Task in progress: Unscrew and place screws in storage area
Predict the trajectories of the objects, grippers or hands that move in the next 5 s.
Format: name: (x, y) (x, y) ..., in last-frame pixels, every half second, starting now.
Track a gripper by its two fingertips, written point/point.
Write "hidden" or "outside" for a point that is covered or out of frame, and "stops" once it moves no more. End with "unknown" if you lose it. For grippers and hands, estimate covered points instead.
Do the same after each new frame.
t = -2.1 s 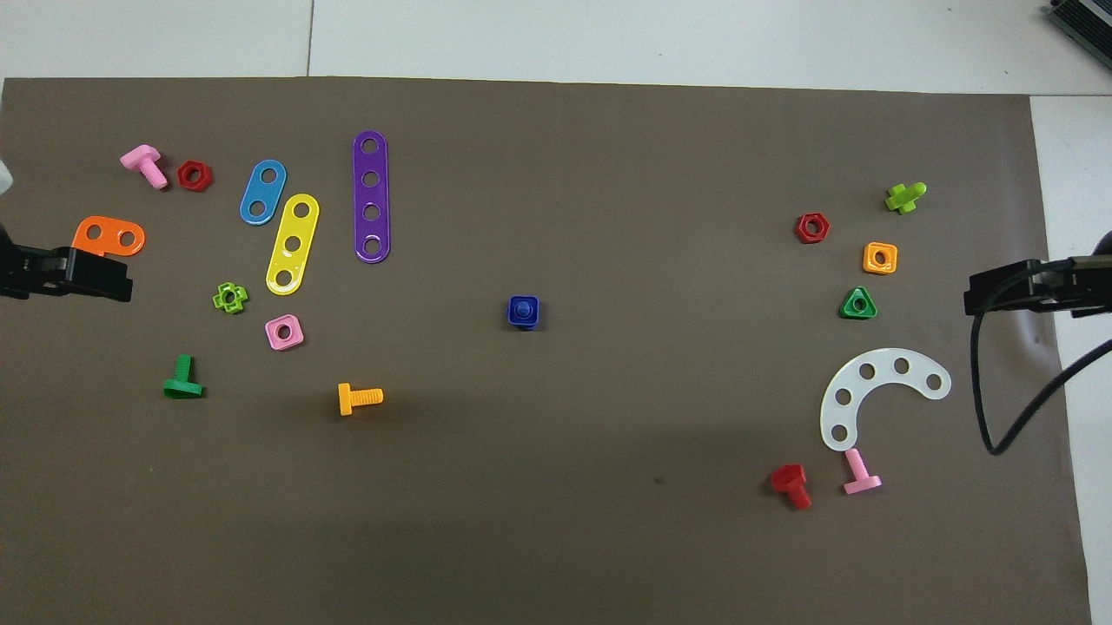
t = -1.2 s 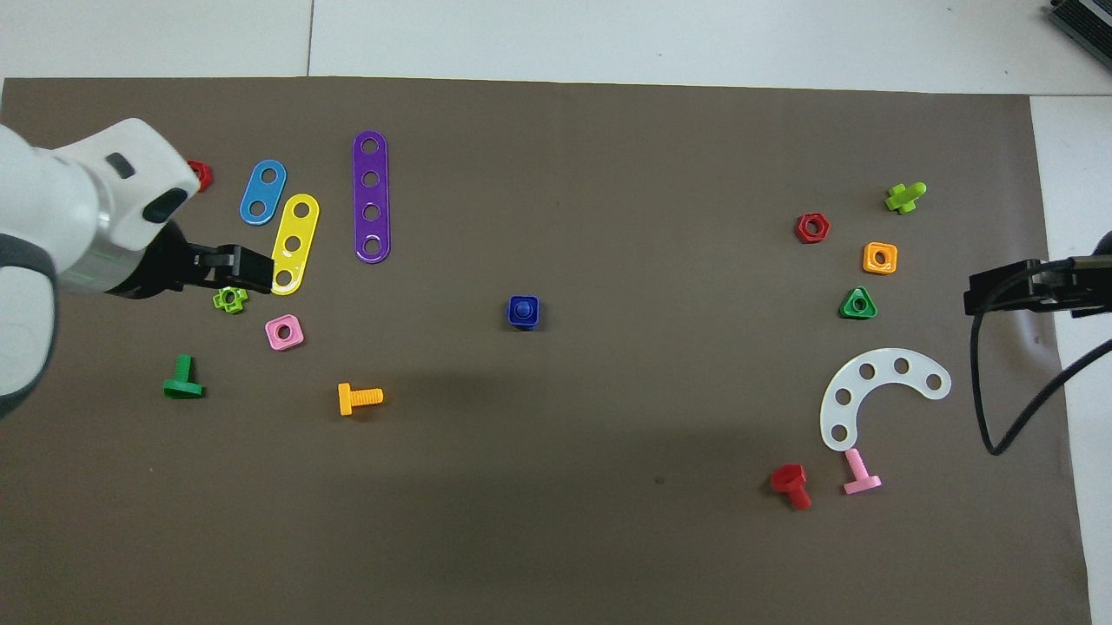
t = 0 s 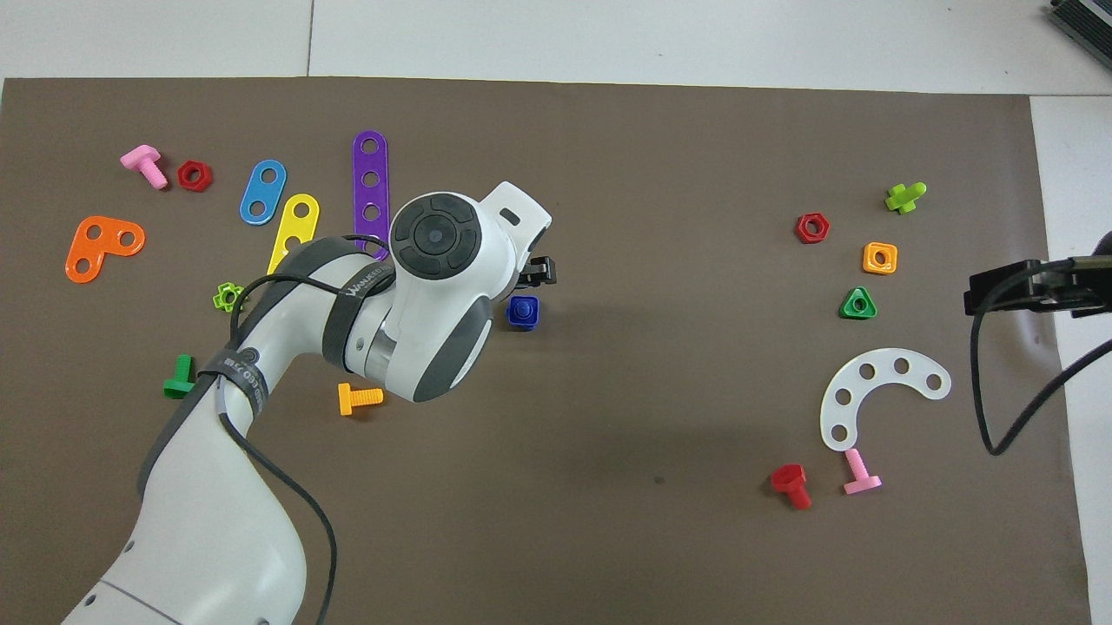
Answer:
blue square nut: (523, 311) (523, 311) (523, 311) (523, 311) (523, 311) (523, 311) hidden (480, 267) (369, 262) (363, 294) (370, 304)
robot's left gripper: (532, 275)/(471, 282) (547, 291)/(490, 296) (548, 299)/(497, 303) (544, 304)/(501, 306) (539, 304)/(505, 306) (537, 304)/(507, 306) (538, 290)/(507, 292) (488, 258)/(456, 261) (387, 256)/(356, 254) (377, 294)/(344, 290) (371, 277)/(307, 270)
robot's right gripper: (1075, 305)/(974, 303) (1075, 305)/(974, 303) (1075, 305)/(974, 303) (1075, 305)/(974, 303) (1075, 305)/(974, 303) (1075, 305)/(974, 303) (1075, 305)/(974, 303) (1075, 305)/(974, 303) (1075, 305)/(974, 303) (1075, 305)/(974, 303) (1046, 282)/(947, 281)

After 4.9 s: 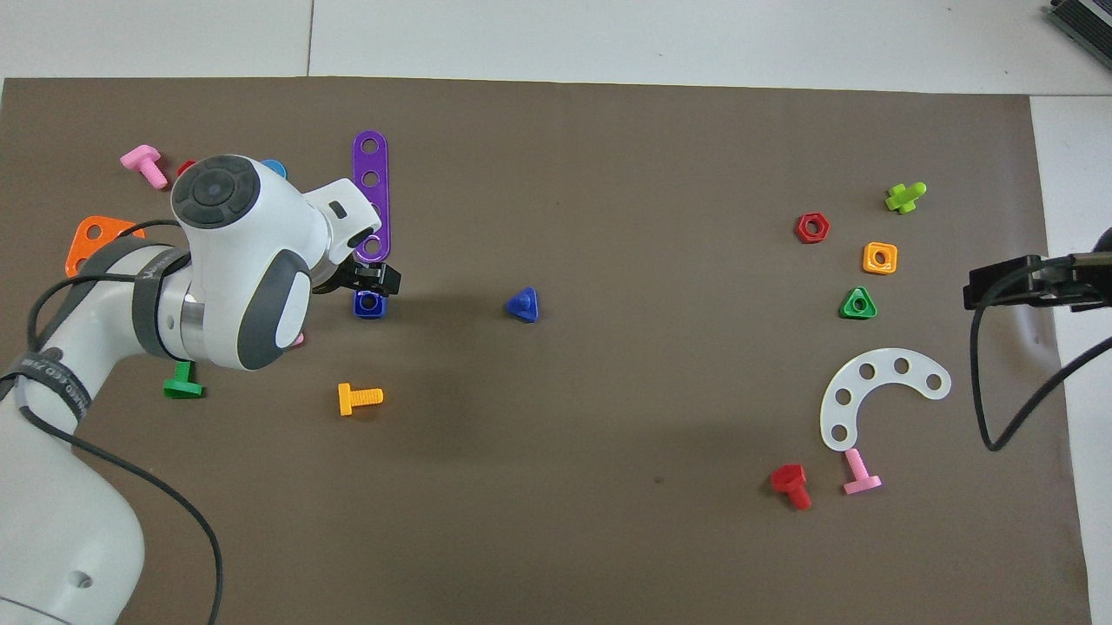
blue triangle-head screw: (523, 306) (523, 306) hidden hidden hidden hidden hidden hidden (709, 220) (792, 248) (795, 269)
robot's left gripper: (381, 284)/(320, 277) (289, 261)/(218, 254) (174, 270)/(98, 261) (121, 302)/(33, 294) (108, 310)/(16, 305) (108, 303)/(16, 298) stops
robot's right gripper: (1071, 296)/(970, 294) (868, 265)/(782, 261) (610, 289)/(543, 282) (559, 294)/(503, 292) (548, 298)/(510, 297) (544, 301)/(516, 301) (542, 302)/(517, 302) (540, 298)/(528, 298) (704, 217)/(690, 216) (813, 244)/(800, 243) (805, 273)/(793, 272)

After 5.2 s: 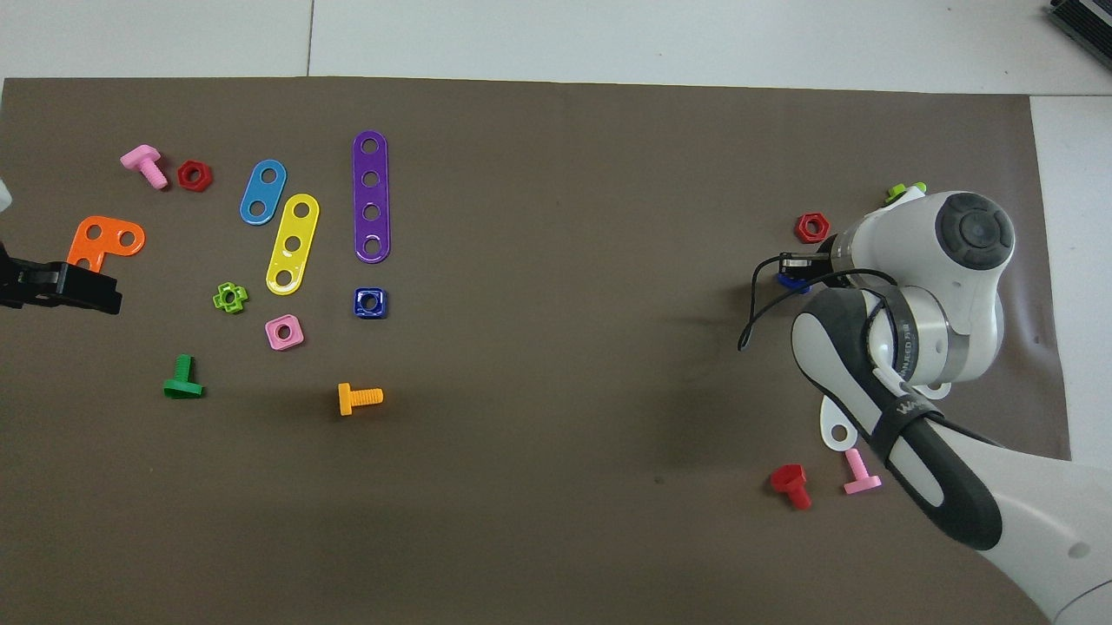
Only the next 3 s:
robot's right gripper: (809, 274)/(797, 273) (828, 276)/(796, 274) (923, 230)/(852, 222) (1059, 259)/(966, 247) outside/(1012, 278) (1075, 296)/(975, 286) (1074, 300)/(974, 290)

